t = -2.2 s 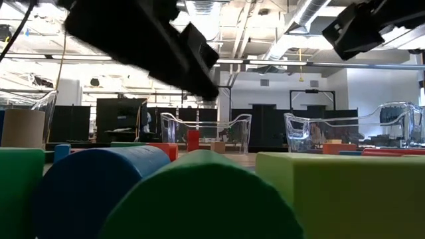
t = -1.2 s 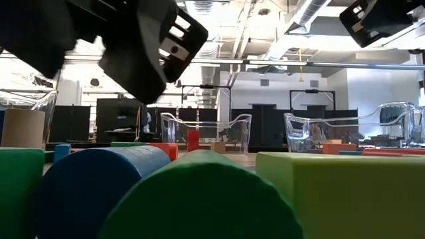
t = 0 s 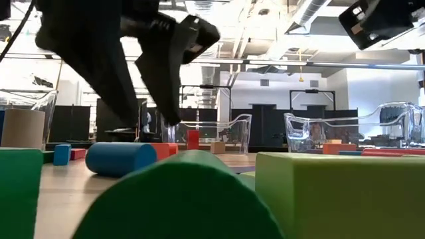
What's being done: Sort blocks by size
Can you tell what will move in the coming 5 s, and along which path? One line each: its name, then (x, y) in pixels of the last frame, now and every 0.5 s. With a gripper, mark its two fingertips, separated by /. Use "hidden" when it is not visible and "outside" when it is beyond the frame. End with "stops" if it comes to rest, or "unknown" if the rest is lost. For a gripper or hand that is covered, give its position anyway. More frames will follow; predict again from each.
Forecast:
blue cylinder: (121, 159) (129, 159) (137, 158) (145, 158) (152, 129) hidden hidden hidden (11, 20) hidden hidden
orange-red cylinder: (165, 151) (167, 150) (169, 150) (171, 150) (174, 150) (178, 149) (181, 149) (184, 149) (187, 148) stops
robot's left gripper: (170, 124)/(136, 128) (167, 138)/(131, 146) (157, 175)/(133, 182) (153, 179)/(137, 183) (155, 160)/(140, 163) (175, 46)/(161, 37) outside outside (11, 21)/outside outside outside
robot's right gripper: outside/(363, 29) outside/(364, 70) outside/(367, 66) outside/(369, 66) outside/(369, 66) outside/(369, 65) outside/(369, 64) outside/(369, 64) outside/(369, 64) outside/(374, 63) outside/(373, 63)

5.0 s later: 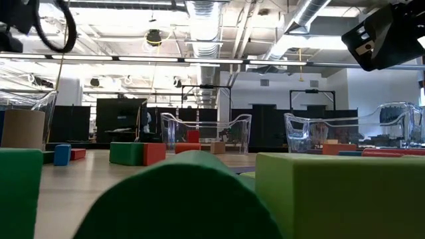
robot's left gripper: outside outside outside outside outside outside outside (142, 50)/(120, 46) (154, 39)/(134, 34) (157, 35)/(137, 30) (157, 34)/(137, 30)
robot's right gripper: outside/(373, 63) outside/(373, 63) outside/(373, 63) outside/(373, 63) outside/(370, 64) (359, 43)/(321, 63) (304, 36)/(281, 52) outside/(273, 21) (306, 17)/(264, 47) (273, 126)/(242, 131) (272, 155)/(243, 152)

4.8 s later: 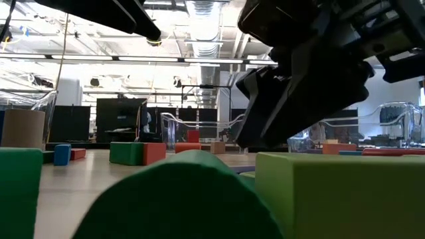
long flat purple block: (229, 171) (229, 171) (224, 168) (220, 167) (220, 167) (219, 167) (215, 167) (209, 157) (203, 141) hidden hidden
robot's left gripper: (157, 34)/(137, 30) (157, 34)/(137, 30) (157, 34)/(136, 30) (156, 35)/(136, 31) (156, 35)/(136, 31) (156, 35)/(135, 31) (156, 34)/(136, 29) (157, 34)/(136, 29) (157, 33)/(136, 29) outside outside
robot's right gripper: (267, 143)/(240, 144) (261, 173)/(234, 165) (246, 160)/(231, 154) (238, 125)/(222, 124) (246, 155)/(221, 148) (240, 160)/(217, 152) (247, 172)/(226, 164) (243, 180)/(227, 174) (233, 97)/(222, 102) outside/(225, 7) outside

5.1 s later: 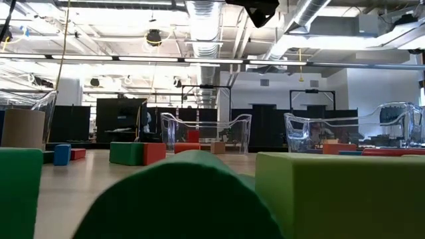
long flat purple block: hidden hidden hidden hidden hidden hidden hidden hidden (211, 8) (280, 40) (312, 63)
robot's left gripper: outside outside outside outside outside outside outside outside outside (179, 31)/(170, 27) (168, 45)/(155, 42)
robot's right gripper: outside outside outside/(222, 1) outside/(234, 0) outside outside outside outside (256, 21)/(255, 21) (288, 44)/(288, 44) (321, 63)/(323, 63)

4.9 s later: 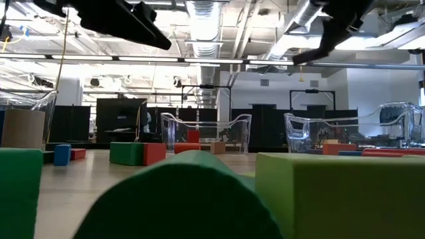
long flat purple block: (310, 56) (322, 91) (333, 120) (337, 134) (323, 146) (319, 149) stops
robot's left gripper: (168, 44)/(155, 41) (165, 41)/(153, 35) (165, 43)/(152, 38) (165, 43)/(152, 38) (168, 45)/(156, 41) (170, 78)/(161, 78) (157, 101)/(142, 100) (160, 136)/(144, 138) (161, 142)/(146, 144) (155, 144)/(147, 145) (154, 147)/(146, 148)
robot's right gripper: (316, 59)/(318, 58) (333, 91)/(335, 90) (337, 114)/(340, 113) (349, 133)/(352, 133) (342, 131)/(350, 132) (319, 102)/(326, 105) (300, 79)/(303, 86) (299, 36)/(295, 49) (307, 25)/(301, 39) (309, 19)/(302, 34) (313, 14)/(305, 31)

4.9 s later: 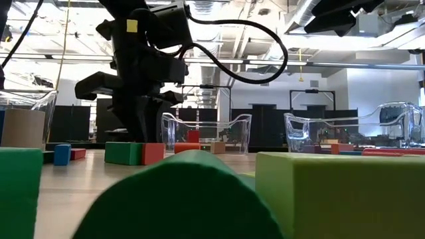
red arch block: (153, 153) (159, 153) (183, 96) (216, 30) (230, 9) (231, 7) (231, 7) (231, 7) (231, 8) (232, 12) (234, 15)
robot's left gripper: (153, 147)/(145, 148) (151, 164)/(146, 165) (179, 117)/(176, 117) (221, 28)/(219, 27) (234, 9)/(234, 8) (234, 6)/(234, 5) (234, 6)/(234, 5) (234, 6)/(234, 5) (234, 7)/(234, 6) (226, 15)/(225, 12) (189, 34)/(184, 31)
robot's right gripper: (313, 13)/(305, 30) (311, 25)/(303, 40) (314, 21)/(304, 35) outside/(287, 0) outside outside outside outside outside outside/(235, 1) (232, 17)/(235, 18)

